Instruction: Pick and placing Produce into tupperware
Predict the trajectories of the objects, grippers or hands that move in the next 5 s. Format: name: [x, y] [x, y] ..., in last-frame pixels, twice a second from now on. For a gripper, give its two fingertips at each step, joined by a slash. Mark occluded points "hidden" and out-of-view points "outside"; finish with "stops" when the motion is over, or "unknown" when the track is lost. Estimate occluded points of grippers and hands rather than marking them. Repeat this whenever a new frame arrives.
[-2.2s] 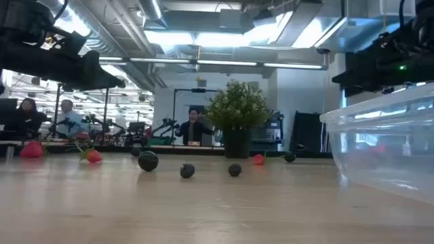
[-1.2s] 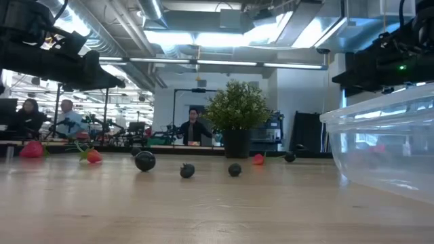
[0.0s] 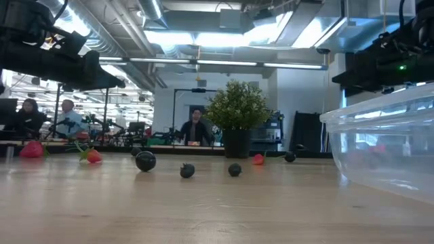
robot's right gripper: [335, 80]/[343, 84] [335, 80]/[343, 84] [335, 80]/[343, 84] [335, 80]/[343, 84] [335, 80]/[343, 85] [335, 82]/[343, 90] [333, 81]/[338, 90] [338, 72]/[345, 83] [317, 56]/[319, 60] [326, 66]/[336, 73] [337, 118]/[352, 122]

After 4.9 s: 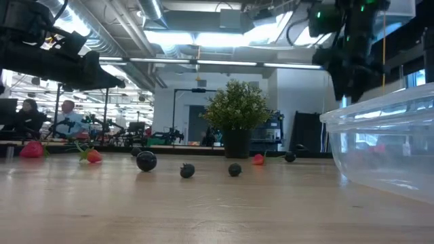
dark red strawberry: [368, 161] [368, 161] [368, 161] [368, 161] [368, 161] [368, 161] [368, 161] [352, 130] [324, 79] [334, 39] [391, 105]
robot's right gripper: [340, 107]/[355, 110] [353, 147]/[371, 150] [356, 149]/[374, 149] [356, 148]/[374, 148] [357, 149]/[376, 149] [362, 166]/[383, 168] [365, 167]/[380, 168] [369, 167]/[373, 167] [309, 92]/[311, 95] [344, 38]/[344, 44] [414, 125]/[411, 127]

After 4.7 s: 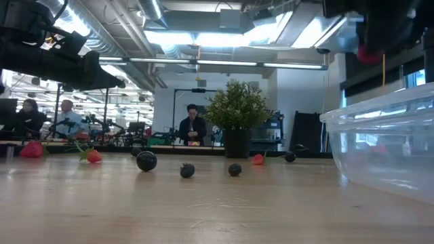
dark red strawberry: [370, 54] [406, 139] [410, 159] [413, 172] stops
robot's right gripper: [379, 64]/[378, 69] [421, 155]/[417, 156] [426, 161]/[416, 163] [401, 95]/[389, 105] [343, 60]/[358, 67] [342, 105]/[356, 106] [335, 115]/[352, 117] [334, 121]/[355, 122] [344, 150]/[364, 147] [341, 158]/[363, 157] [336, 157]/[357, 158]

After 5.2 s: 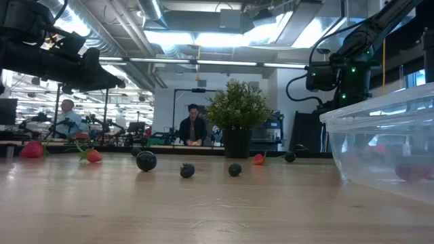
large leafy red strawberry: [353, 159] [353, 159] [353, 159] [353, 159] [353, 159] [348, 149] [345, 110] [353, 53] [370, 66] [393, 126] [404, 143]
robot's right gripper: [337, 157]/[358, 158] [338, 157]/[359, 158] [340, 167]/[359, 167] [344, 167]/[358, 168] [347, 168]/[356, 168] [348, 165]/[357, 165] [319, 105]/[325, 110] [338, 24]/[336, 41] outside/[428, 96] outside/[418, 155] outside/[419, 154]

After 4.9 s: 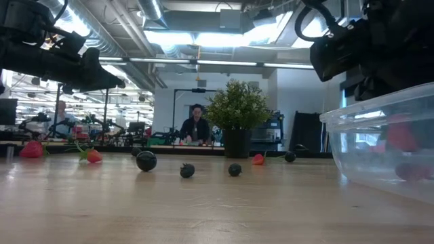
large leafy red strawberry: [400, 137] [420, 167] [421, 169] stops
dark cherry with stem: [290, 157] [290, 157] [290, 157] [290, 157] [290, 157] [290, 157] [290, 157] [290, 157] [290, 157] [290, 157] [294, 102]
robot's right gripper: outside/[418, 154] outside/[428, 154] [308, 27]/[312, 38] [280, 58]/[287, 63] [281, 112]/[294, 115] [281, 137]/[297, 139] [282, 158]/[298, 160] [281, 160]/[293, 161] [284, 167]/[293, 167] [290, 166]/[296, 166] [294, 119]/[299, 121]

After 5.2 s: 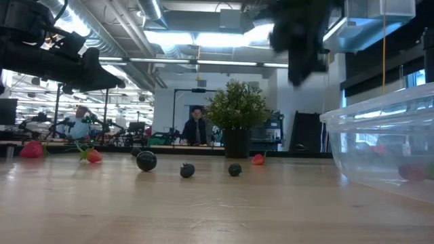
dark cherry with stem: [296, 80] hidden [420, 95] [425, 145] hidden hidden hidden hidden hidden hidden hidden
robot's right gripper: [294, 72]/[297, 79] outside/[355, 17] [433, 95]/[420, 105] outside outside [350, 56]/[342, 74] [252, 48]/[251, 55] [263, 119]/[261, 119] [270, 151]/[269, 150] [266, 154]/[268, 153] [269, 166]/[270, 164]

